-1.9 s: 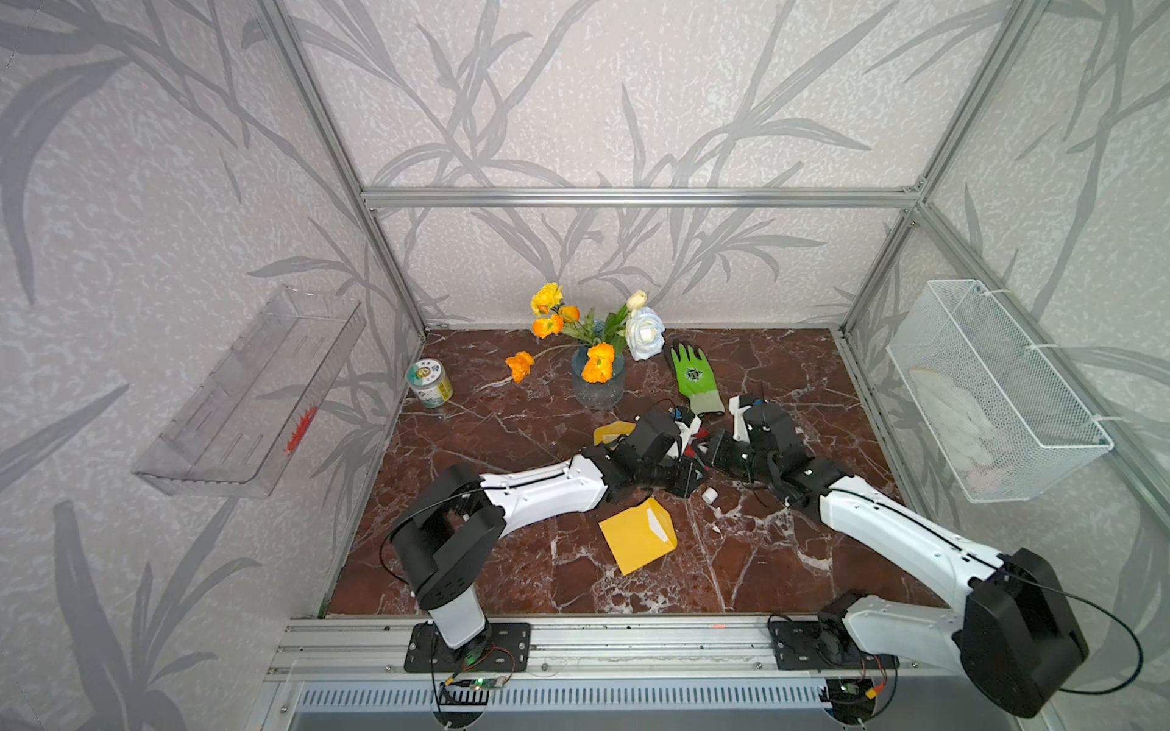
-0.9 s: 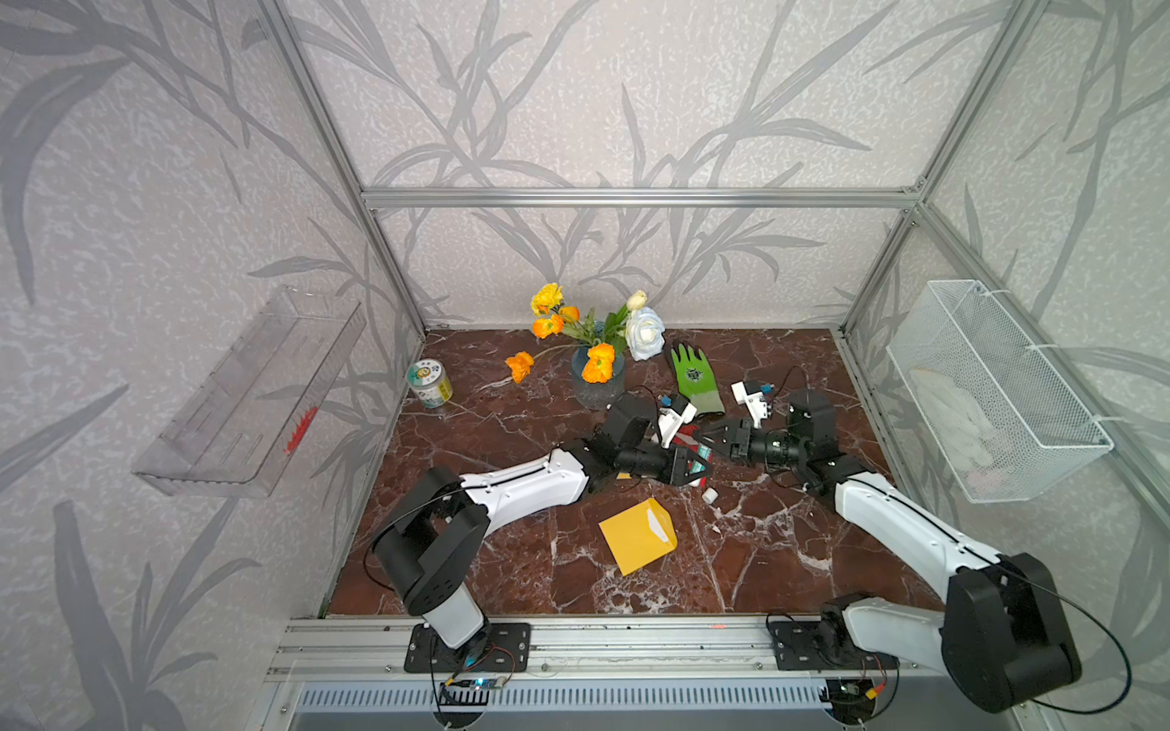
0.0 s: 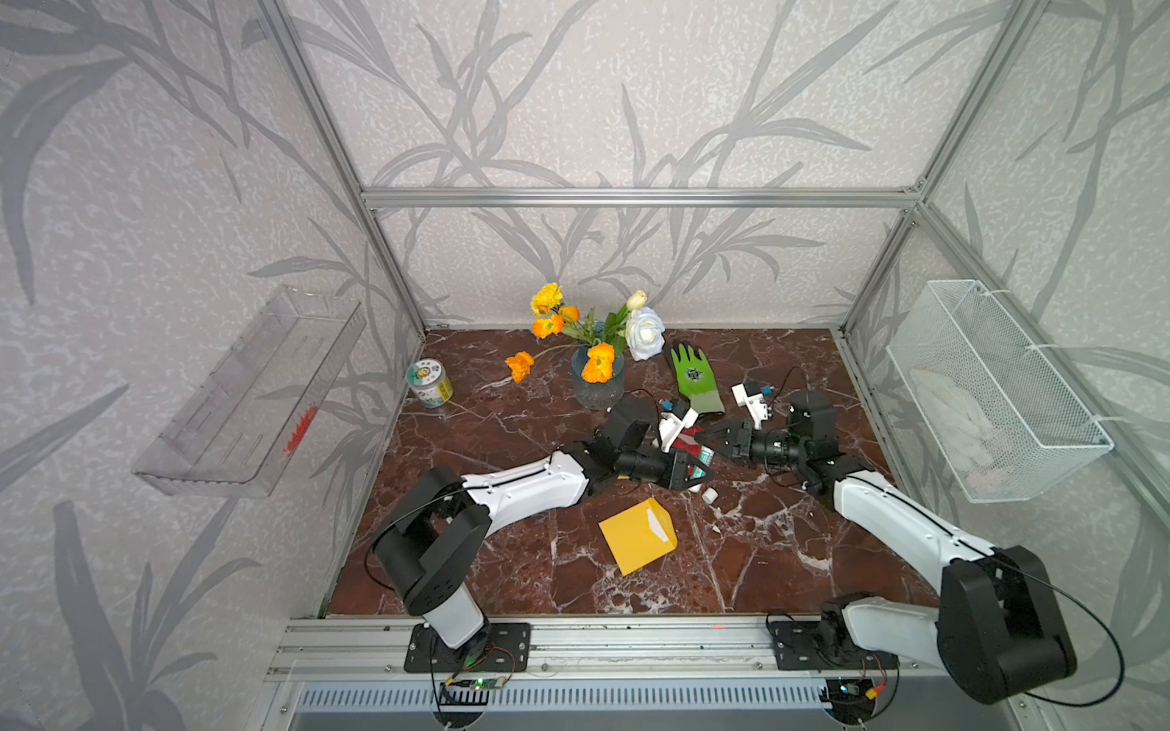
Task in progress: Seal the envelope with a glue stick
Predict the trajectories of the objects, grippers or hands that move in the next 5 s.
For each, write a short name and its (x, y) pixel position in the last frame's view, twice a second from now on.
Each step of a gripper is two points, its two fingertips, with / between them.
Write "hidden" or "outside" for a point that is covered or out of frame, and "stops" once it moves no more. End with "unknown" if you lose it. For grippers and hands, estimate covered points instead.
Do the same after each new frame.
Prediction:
left gripper: (707, 479)/(707, 466) (702, 490)/(706, 477) (697, 484)/(700, 471) (700, 484)/(702, 471) (700, 483)/(702, 470) (700, 482)/(702, 466) (702, 482)/(703, 464) (703, 485)/(704, 464) (701, 487)/(703, 465) (694, 477)/(695, 459) (677, 461)/(680, 450)

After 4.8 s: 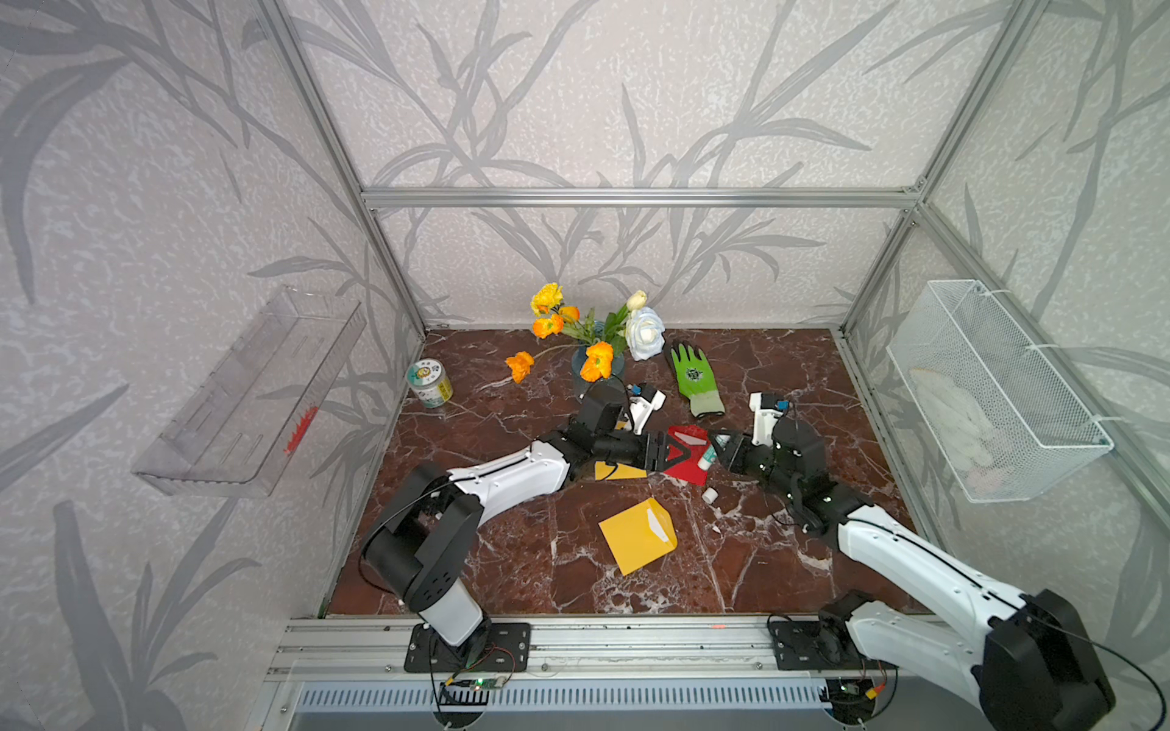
glue stick: (711, 453) (706, 450) (689, 446) (693, 444) hidden hidden hidden (686, 437) hidden hidden hidden
right gripper: (720, 453)/(711, 440) (711, 453)/(704, 442) (693, 451)/(686, 439) stops

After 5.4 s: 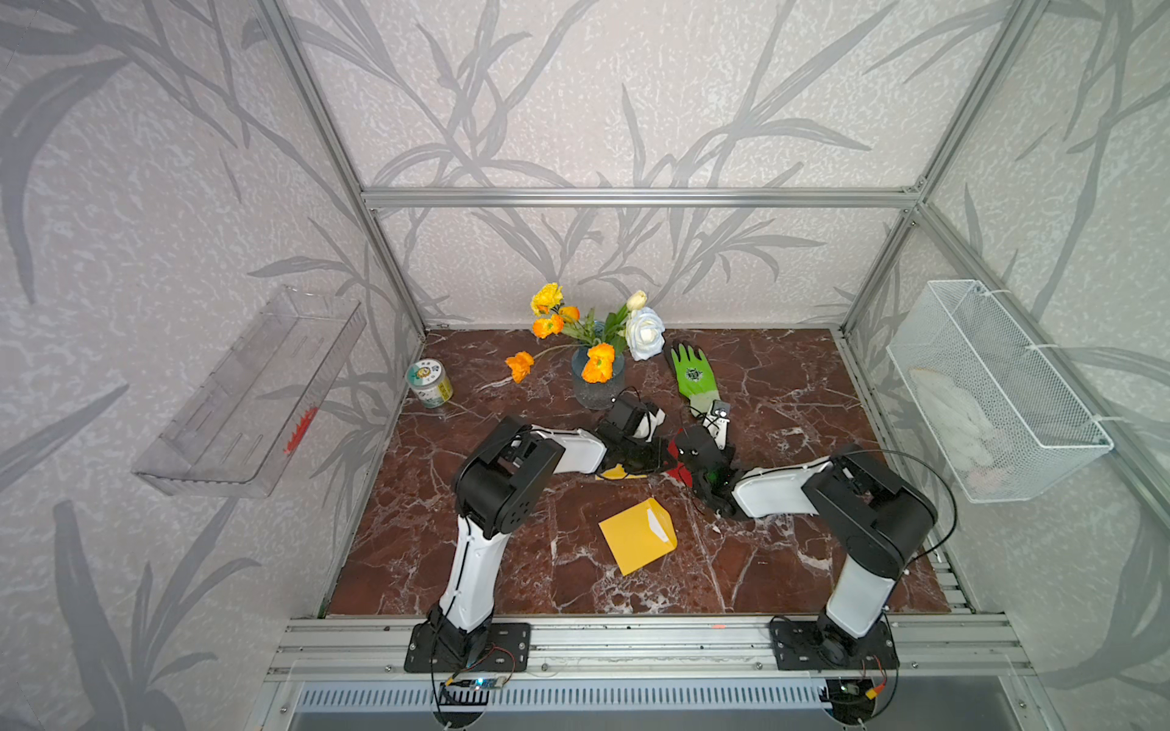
left gripper: (671, 468)/(675, 461) (671, 466)/(675, 459) (671, 466)/(675, 459) (672, 467)/(675, 459) (673, 468)/(676, 461) (675, 468)/(678, 461) (675, 468)/(678, 461) (682, 459)/(686, 451) (691, 461)/(696, 448) (695, 464)/(699, 446) (693, 471)/(697, 455)
right gripper: (689, 451)/(680, 442) (695, 453)/(686, 444) (689, 451)/(682, 442) (687, 452)/(679, 443) (686, 453)/(678, 444) (687, 448)/(680, 439) (718, 444)/(711, 435) (724, 453)/(719, 442) (717, 451)/(711, 439) stops

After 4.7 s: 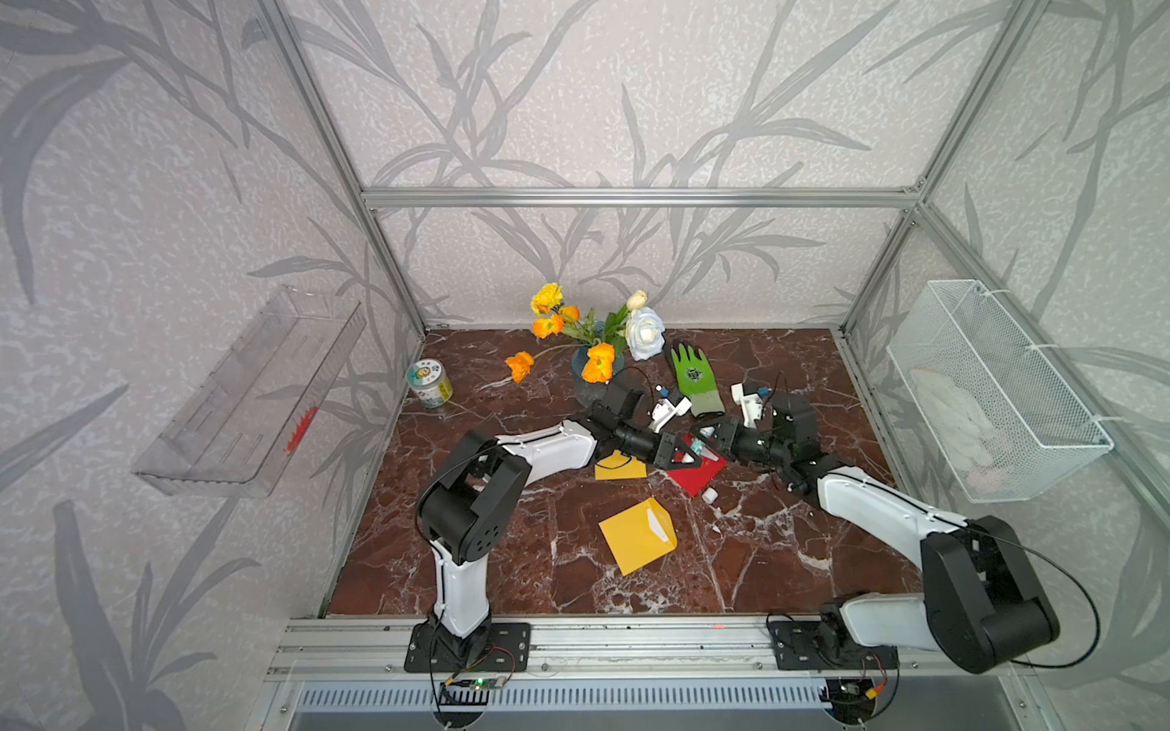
left gripper: (693, 466)/(697, 446) (693, 475)/(698, 460) (694, 481)/(699, 468) (695, 475)/(699, 460) (682, 460)/(685, 449) (673, 462)/(676, 455) stops

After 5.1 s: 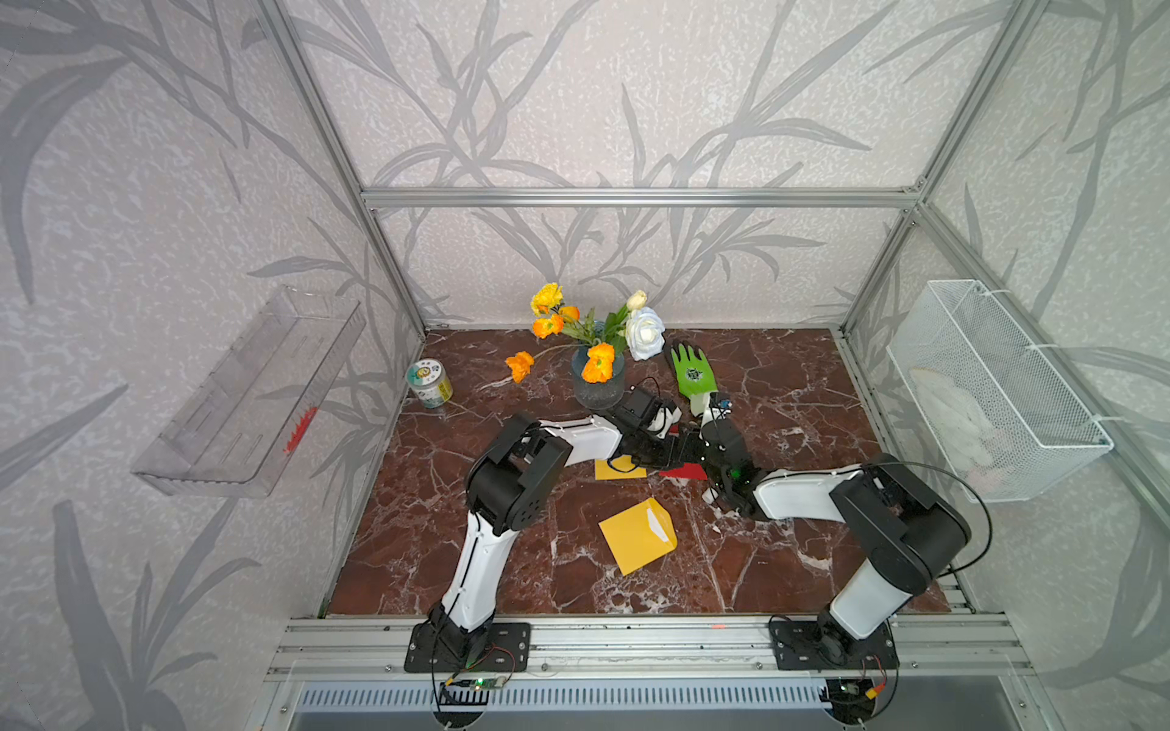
left gripper: (675, 464)/(678, 457) (675, 464)/(678, 457) (673, 464)/(677, 457) (676, 464)/(679, 458) (676, 464)/(680, 459) (676, 464)/(680, 459) (676, 466)/(680, 459) (680, 466)/(684, 459) (683, 458)/(687, 450) (684, 445)/(690, 436) (686, 431)/(693, 422)
right gripper: (689, 453)/(682, 442) (686, 451)/(678, 440) (687, 450)/(680, 439) (695, 452)/(687, 442) (698, 453)/(691, 442) (697, 453)/(690, 442) (702, 451)/(695, 440) (722, 444)/(714, 433) (729, 443)/(721, 432) stops

